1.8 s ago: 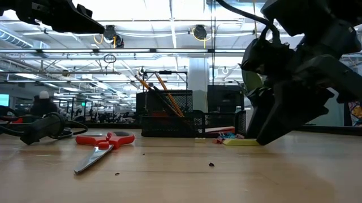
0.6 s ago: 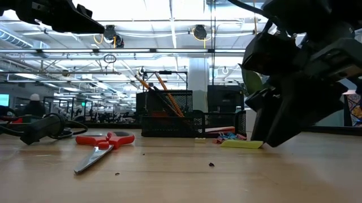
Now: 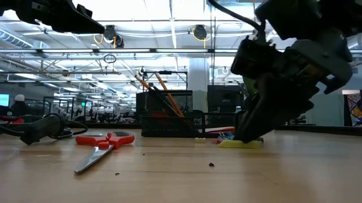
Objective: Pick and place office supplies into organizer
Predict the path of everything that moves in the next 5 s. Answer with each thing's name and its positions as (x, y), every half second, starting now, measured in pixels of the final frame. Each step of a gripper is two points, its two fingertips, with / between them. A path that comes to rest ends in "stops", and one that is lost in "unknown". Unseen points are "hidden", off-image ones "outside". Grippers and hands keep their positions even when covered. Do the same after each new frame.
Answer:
yellow eraser: (240, 144) (252, 147) (252, 147) (257, 147) (260, 142) (204, 94) (192, 100) (181, 106) (173, 111) (171, 114) (172, 117)
robot's right gripper: (254, 163)/(247, 163) (290, 195)/(276, 190) (294, 193)/(274, 184) (288, 190)/(276, 184) (254, 140)/(248, 139) (197, 91)/(195, 91) (169, 82)/(169, 82) (167, 103)/(168, 102) (168, 112)/(169, 112) (166, 113)/(167, 113) (164, 111)/(165, 110)

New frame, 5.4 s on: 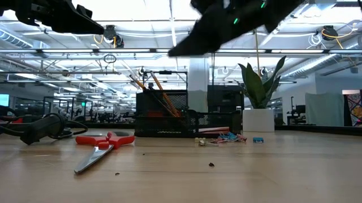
robot's left gripper: (105, 31)/(103, 31) (110, 18)/(108, 18) (112, 15)/(111, 15) (114, 14)/(113, 14) (147, 67)/(146, 66) (188, 56)/(187, 56) (187, 106)/(186, 105) (197, 98)/(192, 90) (202, 104)/(196, 97) (221, 130)/(215, 127) (213, 144)/(205, 143)
robot's right gripper: (169, 53)/(169, 55) (204, 53)/(204, 53) (220, 56)/(220, 56) (222, 61)/(222, 61) (219, 51)/(219, 51) (218, 47)/(218, 47) (222, 61)/(222, 61) (221, 60)/(221, 60) (222, 61)/(222, 61) (222, 62)/(222, 62) (223, 63)/(223, 63)

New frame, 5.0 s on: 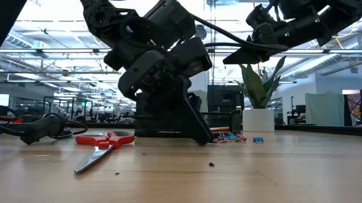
yellow binder clip: (206, 143) (206, 143) (207, 143) (206, 136) (205, 119) (174, 96) hidden hidden hidden hidden hidden
robot's left gripper: (213, 144)/(205, 143) (205, 150)/(197, 151) (205, 151)/(196, 153) (203, 151)/(200, 152) (207, 112)/(204, 112) (175, 95)/(174, 96) (169, 111)/(168, 112) (169, 111)/(168, 112) (170, 109)/(168, 113) (199, 98)/(196, 96) (217, 106)/(216, 103)

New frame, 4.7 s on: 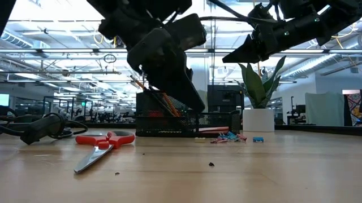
yellow binder clip: (200, 140) (200, 140) (200, 140) (200, 140) (177, 143) (177, 143) (177, 143) (177, 143) hidden hidden hidden
pink binder clip: (219, 141) (219, 141) (219, 141) (219, 141) (264, 142) stops
robot's left gripper: (206, 109)/(204, 108) (219, 121)/(218, 120) (217, 142)/(215, 144) (216, 143)/(215, 145) (215, 145)/(215, 145) (191, 105)/(188, 103) (187, 137)/(177, 138) (185, 145)/(174, 147) (180, 164)/(169, 166) (178, 164)/(167, 166) (174, 165)/(168, 165)

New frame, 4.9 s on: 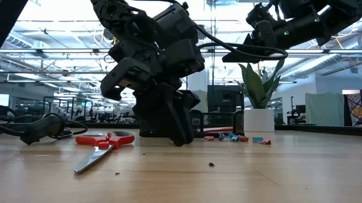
robot's left gripper: (175, 165)/(166, 165) (174, 155)/(166, 155) (174, 100)/(171, 101) (176, 111)/(174, 112) (178, 110)/(172, 112) (178, 107)/(174, 109) (188, 94)/(188, 94) (215, 90)/(215, 90) (194, 82)/(191, 86) (144, 53)/(144, 53) (132, 49)/(132, 49)
robot's right gripper: (222, 61)/(222, 61) (222, 62)/(222, 62) (222, 62)/(222, 62) (222, 62)/(222, 62) (222, 62)/(222, 62) (222, 62)/(222, 62) (222, 61)/(222, 61) (222, 61)/(222, 61) (230, 75)/(230, 75) (262, 91)/(259, 92) (278, 123)/(259, 121)

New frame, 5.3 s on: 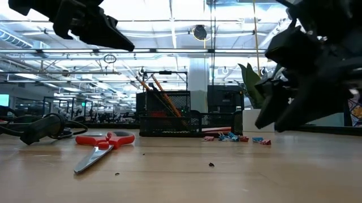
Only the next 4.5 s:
pink binder clip: (264, 142) (264, 142) (264, 142) (264, 142) (263, 143) (252, 135) (234, 123) (213, 118) (192, 113) (171, 108)
robot's right gripper: (276, 128)/(258, 127) (271, 127)/(259, 125) (265, 150)/(254, 146) (277, 160)/(265, 156) (287, 167)/(276, 162) (271, 153)/(267, 152) (231, 121)/(228, 121) (182, 86)/(182, 86) (173, 95)/(173, 95) (172, 107)/(173, 107)

